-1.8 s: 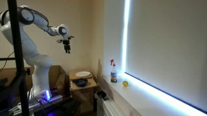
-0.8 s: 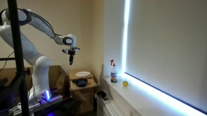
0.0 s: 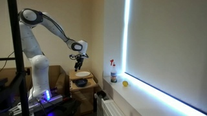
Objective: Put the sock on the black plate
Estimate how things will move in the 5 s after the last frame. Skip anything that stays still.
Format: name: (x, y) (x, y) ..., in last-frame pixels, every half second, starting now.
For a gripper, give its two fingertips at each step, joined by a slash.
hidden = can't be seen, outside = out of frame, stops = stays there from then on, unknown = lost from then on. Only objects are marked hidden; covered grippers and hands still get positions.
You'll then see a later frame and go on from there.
gripper: (76, 71)/(79, 70) (78, 74)/(82, 73) (86, 81)/(91, 79) (87, 84)/(93, 81) (92, 87)/(98, 84) (92, 87)/(98, 85) (96, 93)/(102, 91) (97, 95)/(103, 92) (99, 95)/(105, 92) (99, 95)/(105, 93) (100, 96)/(104, 94)

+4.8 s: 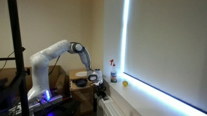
dark sock: (102, 94) (101, 92) (100, 89) (98, 86) (93, 81) (87, 76) (84, 73) (82, 75) (79, 76) (79, 79) (80, 81)
gripper: (100, 95)/(104, 94) (102, 96)/(103, 95) (103, 93)/(103, 93) (100, 84)/(101, 84) (97, 77)/(98, 77) (92, 73)/(92, 73) (87, 73)/(87, 72) (84, 74)/(84, 74) (82, 75)/(82, 75) (80, 78)/(81, 78) (82, 83)/(83, 83)

